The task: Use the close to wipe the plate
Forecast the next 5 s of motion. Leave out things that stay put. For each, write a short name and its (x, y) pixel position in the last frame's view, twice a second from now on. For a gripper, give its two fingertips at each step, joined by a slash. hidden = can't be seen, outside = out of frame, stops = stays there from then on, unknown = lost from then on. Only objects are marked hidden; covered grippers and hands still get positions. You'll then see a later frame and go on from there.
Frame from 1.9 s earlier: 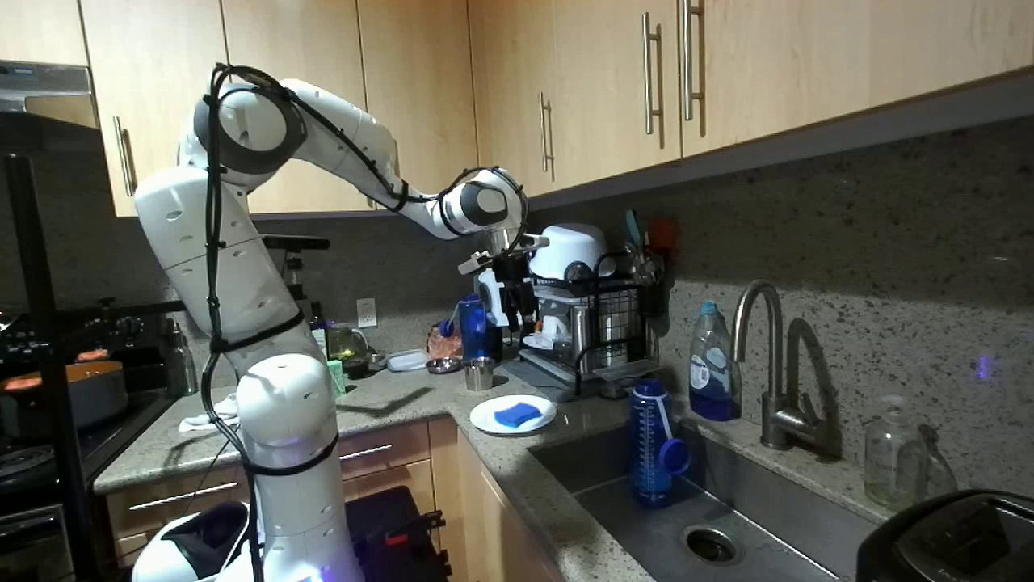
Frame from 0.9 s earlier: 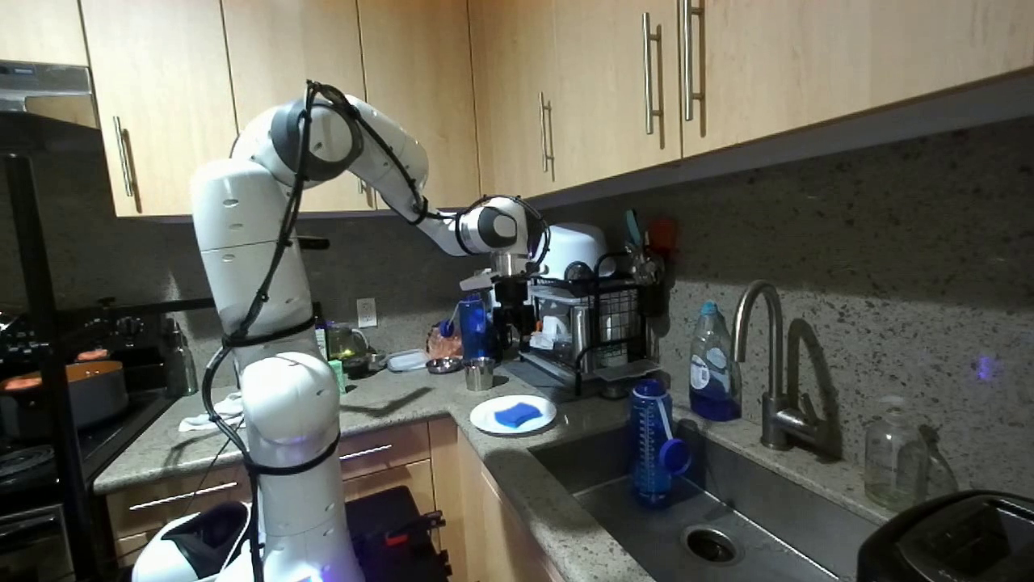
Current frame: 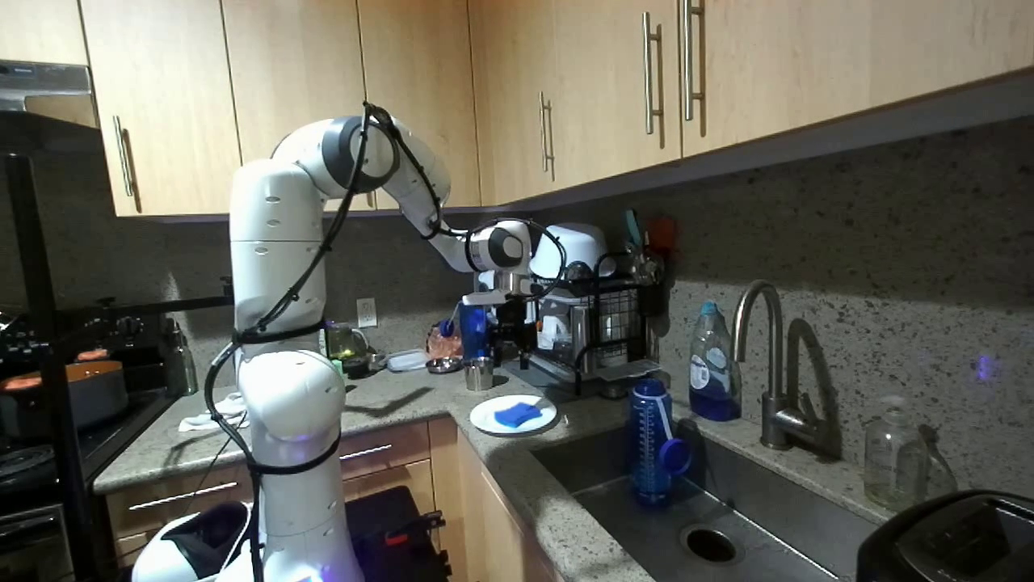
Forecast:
gripper: (525, 368)/(499, 365) (515, 386)/(490, 382) (528, 401)/(502, 395) (529, 404)/(504, 398) (525, 415)/(500, 409) (518, 415)/(506, 412) (512, 414)/(510, 413) (511, 414)/(510, 414) (510, 413)/(509, 412) (504, 410)/(503, 409) (500, 407)/(499, 407)

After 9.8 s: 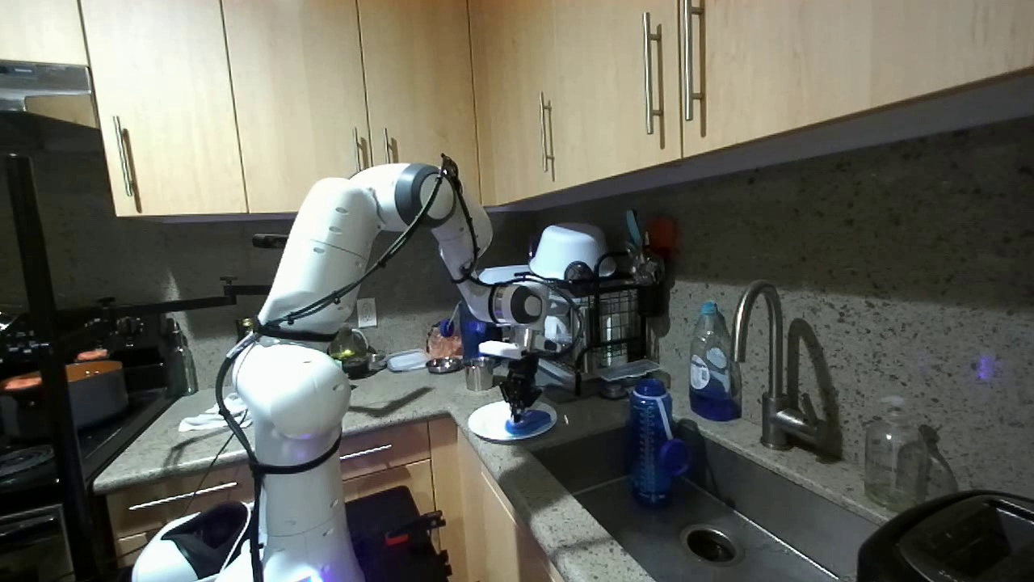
blue cloth: (527, 422) (523, 418) (515, 414) (510, 412) (508, 411) (511, 412) (514, 412) (516, 413) stops
gripper: (516, 422)/(515, 422) (513, 418)/(512, 418) (503, 413)/(502, 413) (499, 410)/(498, 410) (497, 408)/(496, 408) (501, 411)/(500, 410) (505, 413)/(504, 413) stops

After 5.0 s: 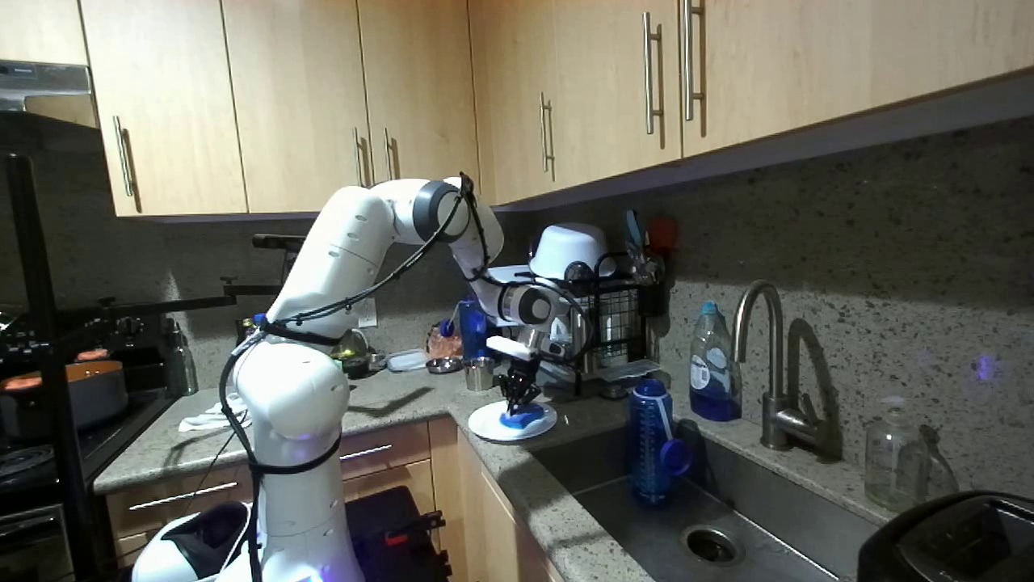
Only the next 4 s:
gripper: (511, 416)/(510, 416) (513, 418)/(512, 418) (515, 421)/(514, 421) (515, 426)/(514, 425) (514, 427)/(513, 427) (515, 427)/(512, 425) (517, 416)/(499, 407) (505, 390)/(479, 381) (489, 376)/(462, 369)

